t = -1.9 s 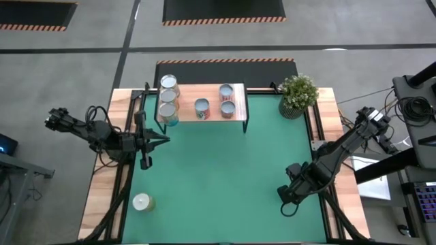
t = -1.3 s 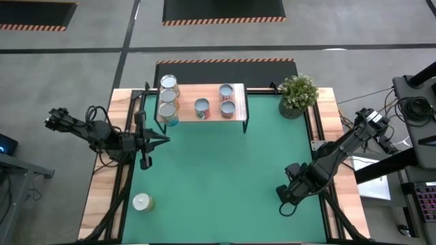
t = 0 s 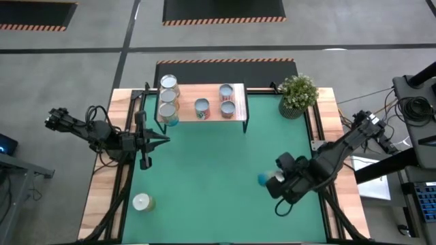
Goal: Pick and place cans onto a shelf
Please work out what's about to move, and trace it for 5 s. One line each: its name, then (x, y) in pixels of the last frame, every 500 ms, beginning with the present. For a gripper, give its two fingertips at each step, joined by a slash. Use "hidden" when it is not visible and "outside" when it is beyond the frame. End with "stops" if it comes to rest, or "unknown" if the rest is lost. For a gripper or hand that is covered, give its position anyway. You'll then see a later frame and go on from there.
tall can with blue and yellow label: (271, 178) (242, 139) (215, 98) (206, 80) (202, 80) (200, 85) (202, 87) (204, 86) (204, 88) (199, 90) (190, 93)
robot's right gripper: (271, 184)/(283, 177) (247, 147)/(257, 136) (219, 107)/(227, 93) (203, 84)/(210, 70) (198, 82)/(204, 70) (195, 85)/(202, 74) (195, 87)/(202, 74) (201, 79)/(207, 70) (215, 76)/(215, 76) (204, 85)/(204, 85) (200, 76)/(200, 76)

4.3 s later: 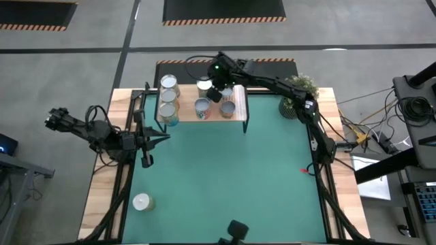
tall can with blue and yellow label: (204, 88) (190, 93) (190, 93) (190, 93) (190, 93) (191, 93) (191, 94) (190, 96) (188, 99) (188, 102) (189, 105)
robot's left gripper: (170, 136)/(170, 136) (170, 136)/(170, 136) (171, 124)/(171, 124) (185, 107)/(185, 107) (192, 91)/(192, 91) (190, 82)/(190, 82) (189, 85)/(189, 85) (188, 87)/(188, 87) (187, 90)/(187, 90) (187, 94)/(187, 94) (187, 98)/(187, 98)
robot's right gripper: (214, 82)/(214, 82) (204, 79)/(204, 79) (202, 77)/(202, 77) (215, 101)/(215, 101) (235, 108)/(235, 108) (242, 112)/(242, 112) stops

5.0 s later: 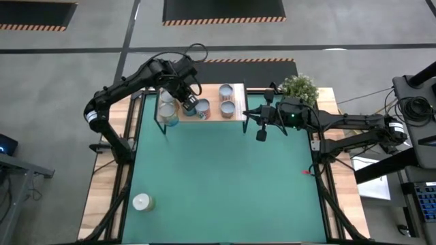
robot's left gripper: (187, 98)/(187, 98) (187, 101)/(187, 101) (186, 103)/(186, 103) (186, 103)/(186, 103) (191, 103)/(191, 103) (182, 121)/(182, 121) (181, 112)/(181, 112) (184, 106)/(184, 106) stops
robot's right gripper: (242, 113)/(242, 113) (242, 113)/(242, 113) (242, 113)/(242, 113) (242, 113)/(242, 113) (243, 114)/(243, 114) (237, 112)/(237, 112) (209, 105)/(209, 105) (196, 102)/(196, 102) (191, 106)/(191, 106) (189, 110)/(189, 110) (190, 111)/(190, 111)

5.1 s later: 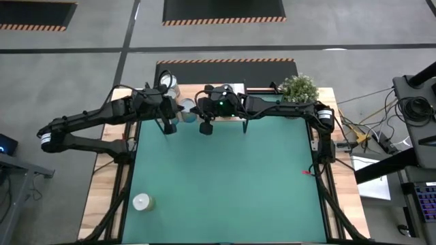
robot's right gripper: (190, 110)/(190, 110) (191, 108)/(191, 108) (191, 109)/(191, 109) (192, 108)/(192, 108) (192, 105)/(192, 105) (191, 108)/(191, 108) (191, 109)/(191, 109) (192, 107)/(192, 107) (197, 106)/(197, 106) (209, 105)/(209, 105) (213, 105)/(213, 105)

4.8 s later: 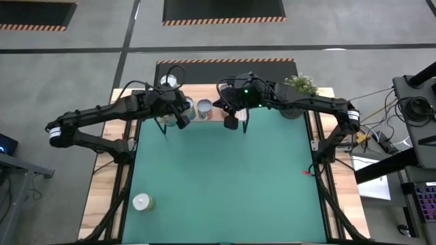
robot's left gripper: (189, 103)/(189, 103) (189, 104)/(189, 104) (190, 106)/(190, 106) (190, 105)/(190, 105) (191, 111)/(191, 111) (187, 137)/(187, 137) (168, 179)/(168, 179) (148, 200)/(148, 200) (136, 201)/(147, 203) (130, 197)/(148, 201) (131, 198)/(149, 202)
robot's right gripper: (213, 105)/(213, 105) (214, 105)/(214, 105) (214, 105)/(214, 105) (215, 106)/(215, 106) (217, 115)/(217, 115) (227, 128)/(227, 128) (230, 130)/(230, 130) stops

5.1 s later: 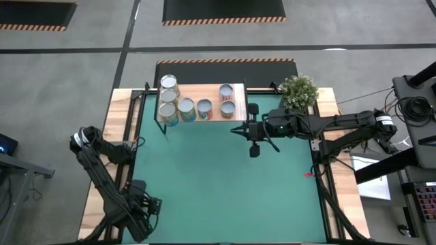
tall can with green label: hidden hidden hidden hidden (198, 130) (193, 105) (190, 83) (191, 84) (193, 87) stops
robot's left gripper: (132, 199)/(149, 202) (134, 201)/(150, 203) (136, 204)/(151, 207) (156, 182)/(170, 189) (181, 144)/(194, 155) (182, 95)/(195, 105) (176, 73)/(189, 82) (181, 74)/(192, 83) (184, 77)/(195, 86) stops
robot's right gripper: (231, 131)/(231, 131) (231, 131)/(231, 131) (231, 131)/(231, 131) (234, 132)/(234, 132) (239, 132)/(239, 132) (240, 131)/(240, 131) (240, 131)/(240, 131) (241, 125)/(241, 125) (241, 121)/(241, 121) stops

